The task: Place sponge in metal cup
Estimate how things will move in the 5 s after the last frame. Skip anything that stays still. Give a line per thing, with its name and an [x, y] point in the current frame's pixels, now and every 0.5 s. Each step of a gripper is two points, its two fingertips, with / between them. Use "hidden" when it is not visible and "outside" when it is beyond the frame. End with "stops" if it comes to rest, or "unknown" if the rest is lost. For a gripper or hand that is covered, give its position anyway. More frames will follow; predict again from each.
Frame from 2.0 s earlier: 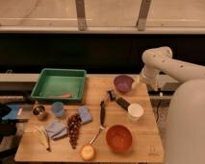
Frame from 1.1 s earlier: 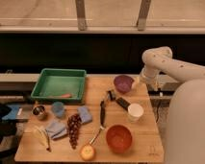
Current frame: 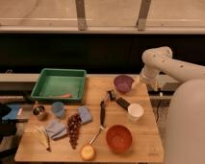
robot's right gripper: [135, 87]/[156, 89] [126, 89]/[146, 89] [108, 93]/[127, 89] [94, 101]/[110, 92] [94, 102]/[110, 93] [82, 106]/[96, 95] [76, 114]/[90, 101] [79, 114]/[94, 101] [83, 111]/[99, 99] [82, 112]/[98, 101] [81, 116]/[96, 105]

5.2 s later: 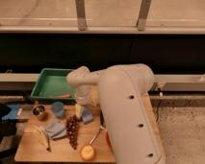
blue sponge: [86, 115] [88, 114] [88, 111] [86, 103] [84, 96] [72, 91] [63, 90] [60, 92] [51, 96] [42, 100] [36, 106]
robot's right gripper: [80, 117]/[95, 106] [84, 115]/[90, 109] [88, 108]/[89, 107] [89, 99]/[89, 98] [87, 89]/[88, 88] [73, 84]/[74, 83] [63, 83]/[64, 82] [63, 85]/[64, 84] [50, 90]/[51, 89] [38, 93]/[39, 92] [30, 98]/[31, 97]

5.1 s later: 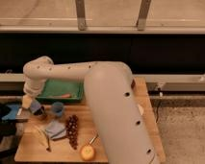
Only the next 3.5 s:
blue sponge: [35, 107] [38, 108] [40, 107] [43, 107] [43, 108] [40, 107] [40, 106] [39, 106]
robot's right gripper: [30, 99]/[31, 98] [35, 102]/[35, 101] [38, 101]/[39, 100] [39, 102]/[42, 100] [36, 108]/[45, 96] [32, 109]/[43, 95] [31, 109]/[42, 95] [31, 98]/[43, 84]

